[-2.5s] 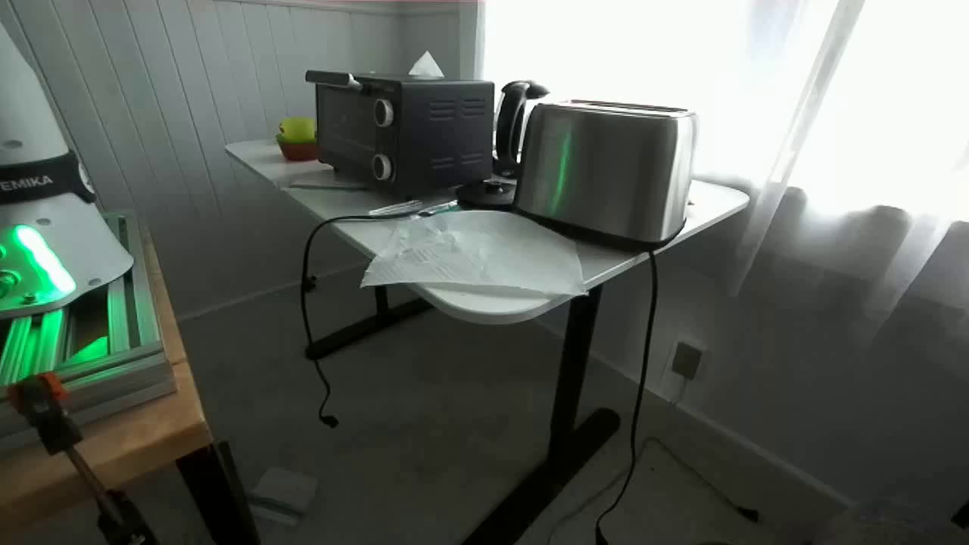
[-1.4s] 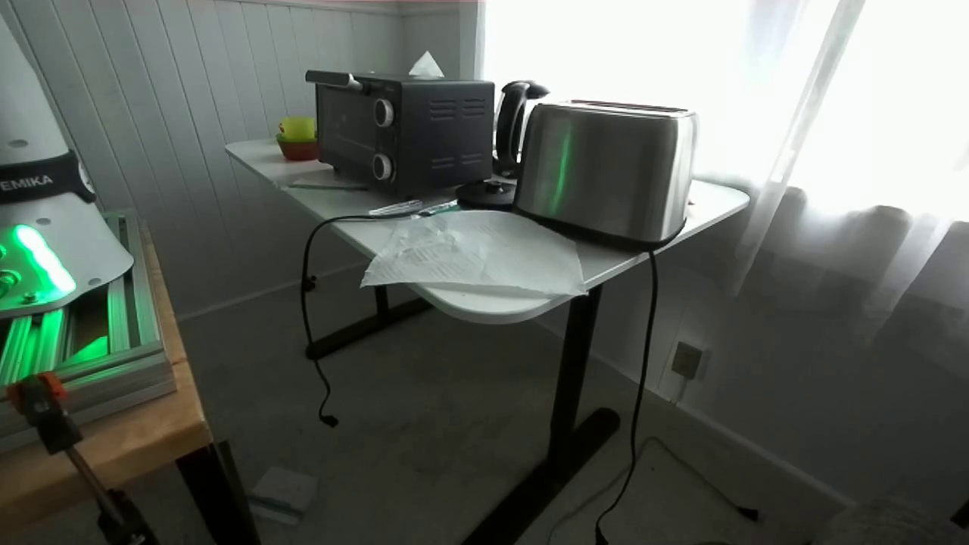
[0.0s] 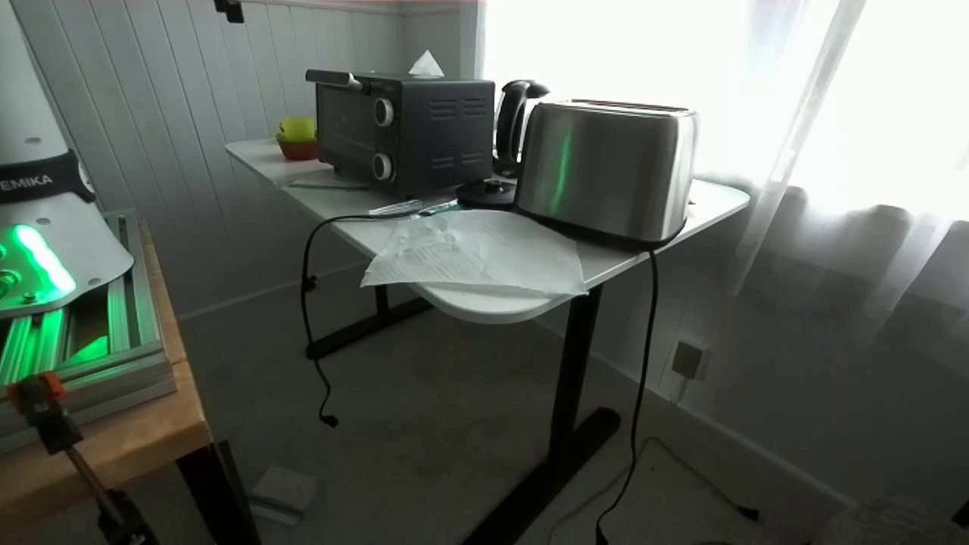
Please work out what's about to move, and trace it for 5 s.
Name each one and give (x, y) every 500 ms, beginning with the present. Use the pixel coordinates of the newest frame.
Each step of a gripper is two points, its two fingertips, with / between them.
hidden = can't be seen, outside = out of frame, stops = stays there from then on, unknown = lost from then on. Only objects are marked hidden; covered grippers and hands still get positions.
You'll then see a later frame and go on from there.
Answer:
gripper: (238, 22)/(227, 14) (234, 48)/(218, 39) (252, 69)/(230, 60) (263, 78)/(236, 68) (254, 82)/(216, 74) (251, 90)/(209, 84) (252, 97)/(210, 93) (260, 97)/(220, 96) (275, 104)/(238, 107) (286, 114)/(250, 120) (294, 120)/(259, 127)

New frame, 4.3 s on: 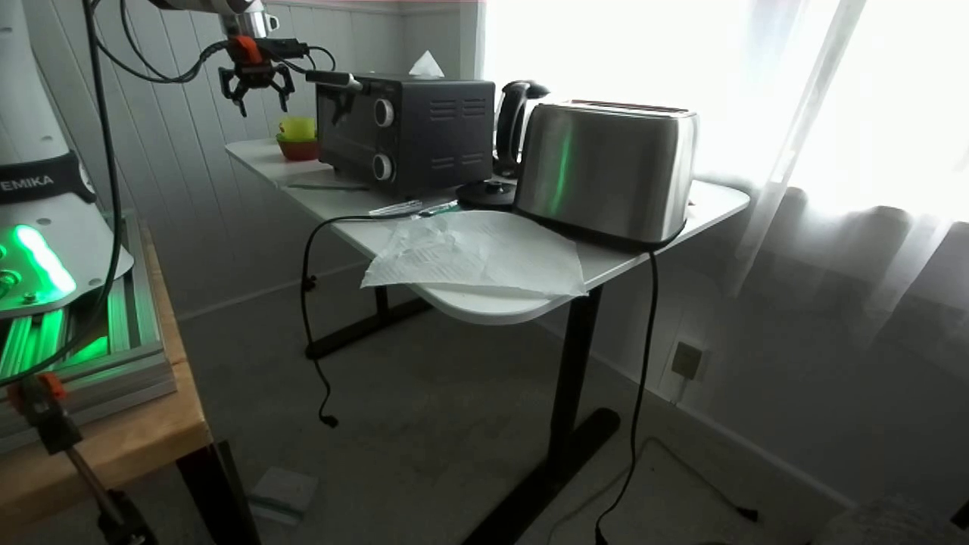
yellow plastic cup: (298, 136) (298, 136) (298, 137) (297, 137) (297, 138) (300, 123) (307, 79) (319, 24) (335, 20) (343, 27) (355, 32)
green plastic bowl: (300, 145) (300, 145) (300, 145) (302, 145) (303, 145) (307, 133) (317, 91) (333, 35) (349, 31) (356, 38) (367, 42)
pink plastic bowl: (300, 150) (300, 150) (301, 150) (302, 150) (304, 150) (309, 138) (319, 95) (335, 39) (351, 35) (358, 43) (369, 47)
gripper: (283, 110)/(246, 115) (293, 118)/(258, 124) (296, 127)/(261, 134) (295, 137)/(266, 143) (288, 143)/(278, 145) (288, 137)/(285, 138) (291, 91)/(288, 92) (311, 34)/(308, 36) (327, 31)/(324, 32) (336, 41)/(333, 43) (343, 44)/(340, 45)

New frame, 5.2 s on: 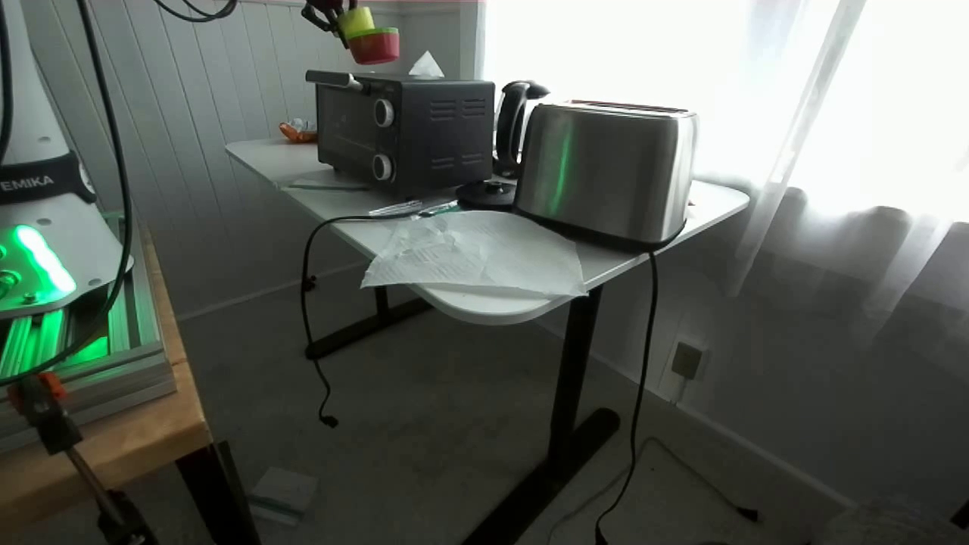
yellow plastic cup: (360, 33) (368, 43) (371, 47) (373, 46) (381, 37) (391, 25) (407, 6) (430, 10) (438, 24) (441, 38) (439, 50)
gripper: (352, 45)/(349, 47) (360, 53)/(356, 54) (370, 48)/(353, 53) (383, 23)/(354, 34) (375, 28)/(364, 33) (372, 13)/(371, 13) outside outside (427, 21)/(425, 22) (426, 30)/(425, 31) (430, 31)/(417, 35)

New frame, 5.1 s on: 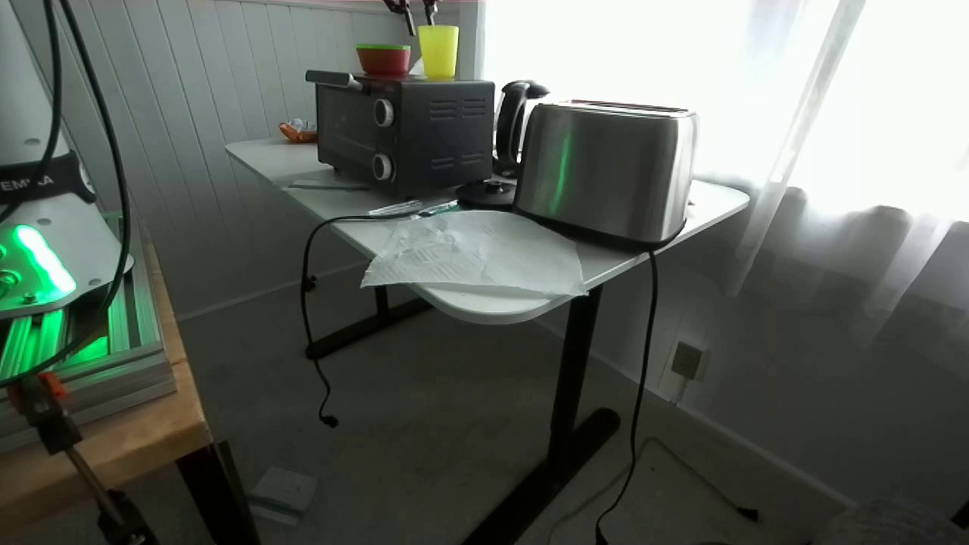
green plastic bowl: (383, 59) (383, 59) (383, 59) (383, 59) (383, 59) (382, 58) (382, 57) (385, 54) (390, 55) (395, 54) (397, 38)
gripper: (432, 29)/(415, 34) outside/(391, 7) outside/(362, 7) (389, 24)/(353, 26) (374, 41)/(351, 41) (364, 47)/(359, 47) (362, 45)/(361, 45) (366, 40)/(365, 40) (370, 41)/(369, 41) (376, 41)/(375, 41) (379, 24)/(377, 24)

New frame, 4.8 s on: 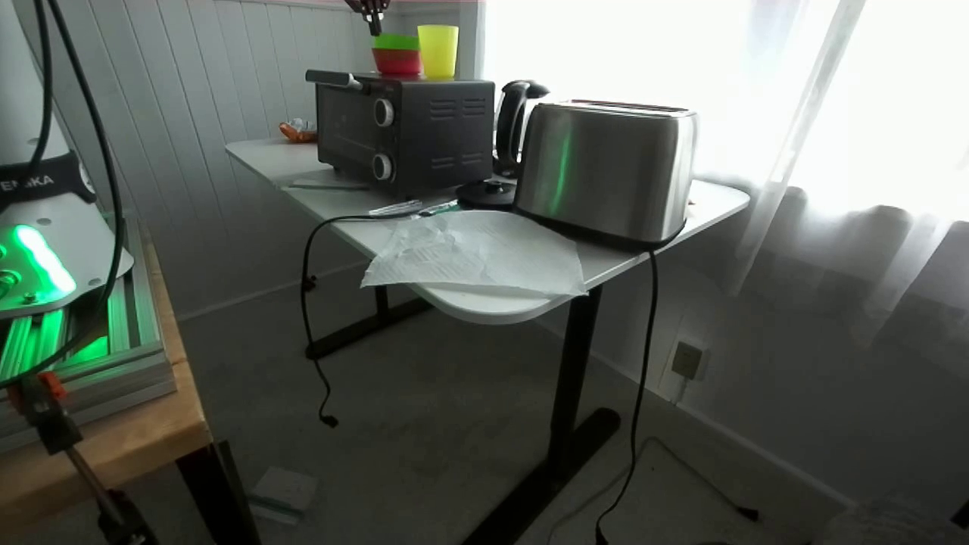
green plastic bowl: (397, 48) (398, 22) (392, 10) (376, 28) (360, 51) (354, 58) stops
gripper: (378, 34)/(377, 34) (378, 4)/(377, 5) outside (347, 14)/(346, 14) (332, 37)/(331, 37) (332, 41)/(323, 41) outside outside (376, 2)/(336, 11) (405, 8)/(365, 17) (415, 19)/(376, 27)

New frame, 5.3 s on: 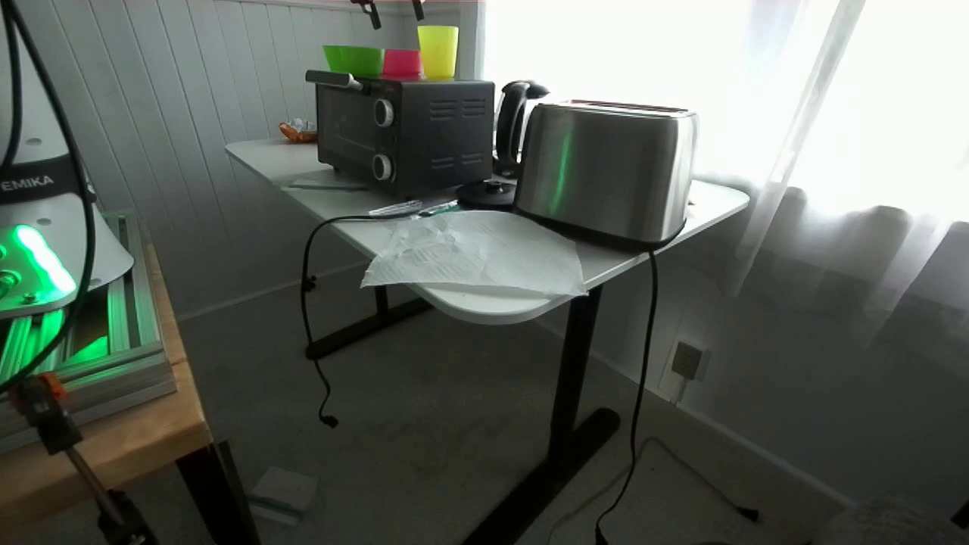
gripper: (419, 18)/(380, 27) (422, 17)/(382, 28) (421, 18)/(379, 28) (421, 17)/(379, 29) (418, 22)/(381, 32) (425, 11)/(384, 27) outside outside (427, 4)/(396, 7) (450, 7)/(425, 9) (463, 15)/(441, 22)

